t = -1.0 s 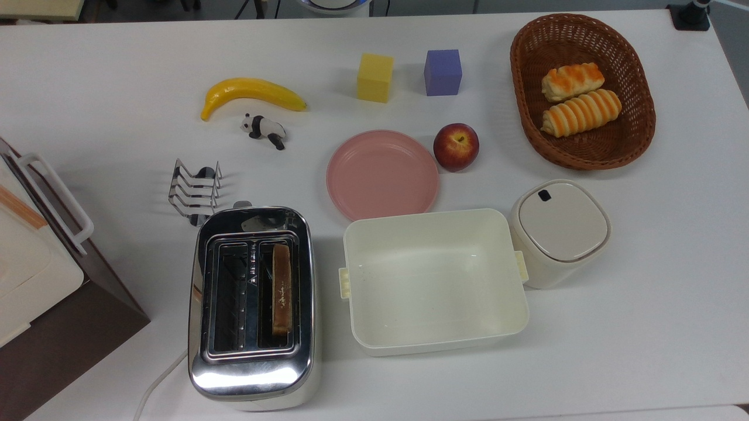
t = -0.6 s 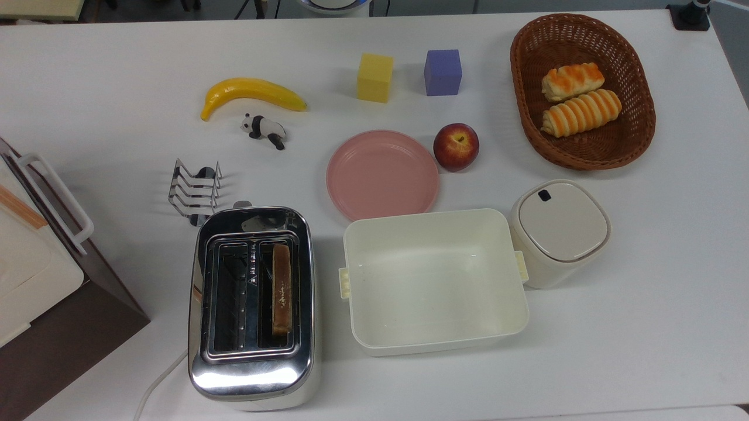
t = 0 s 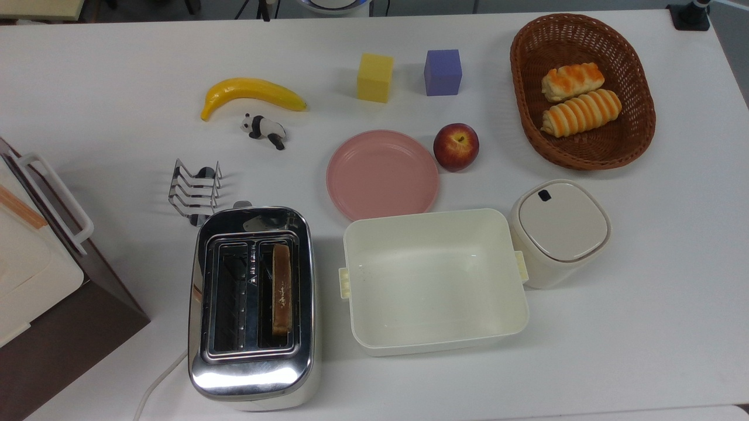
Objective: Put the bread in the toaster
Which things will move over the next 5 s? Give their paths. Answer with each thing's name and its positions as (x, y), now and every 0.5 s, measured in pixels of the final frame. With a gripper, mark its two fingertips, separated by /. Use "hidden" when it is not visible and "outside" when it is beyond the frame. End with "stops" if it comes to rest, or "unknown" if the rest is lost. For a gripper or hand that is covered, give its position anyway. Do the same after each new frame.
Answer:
gripper: (200, 11)/(267, 18) (198, 37)/(267, 44) (194, 113)/(265, 119) (202, 144)/(275, 149) (214, 188)/(287, 191) (223, 219)/(295, 221) (222, 222)/(293, 224) (218, 222)/(290, 224) (211, 218)/(284, 223) (201, 200)/(274, 206) (201, 199)/(274, 205)

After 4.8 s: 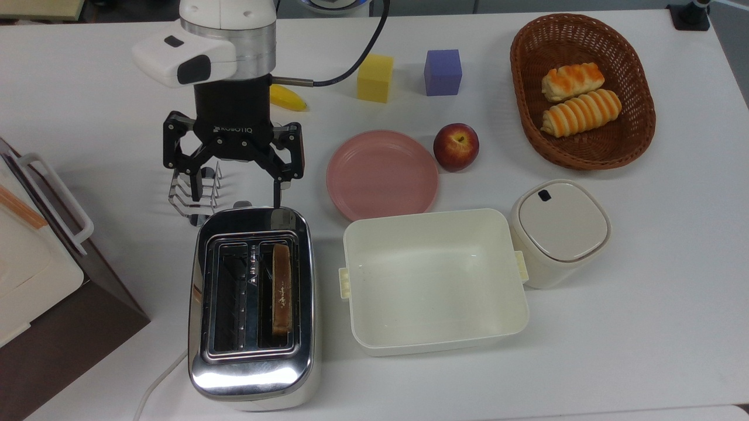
gripper: (201, 198)/(274, 205) (201, 199)/(274, 205) (202, 197)/(275, 204) (203, 195)/(275, 202) (203, 185)/(275, 192) (206, 174)/(276, 181) (201, 106)/(272, 116) (205, 78)/(275, 88) (207, 65)/(277, 76) stops

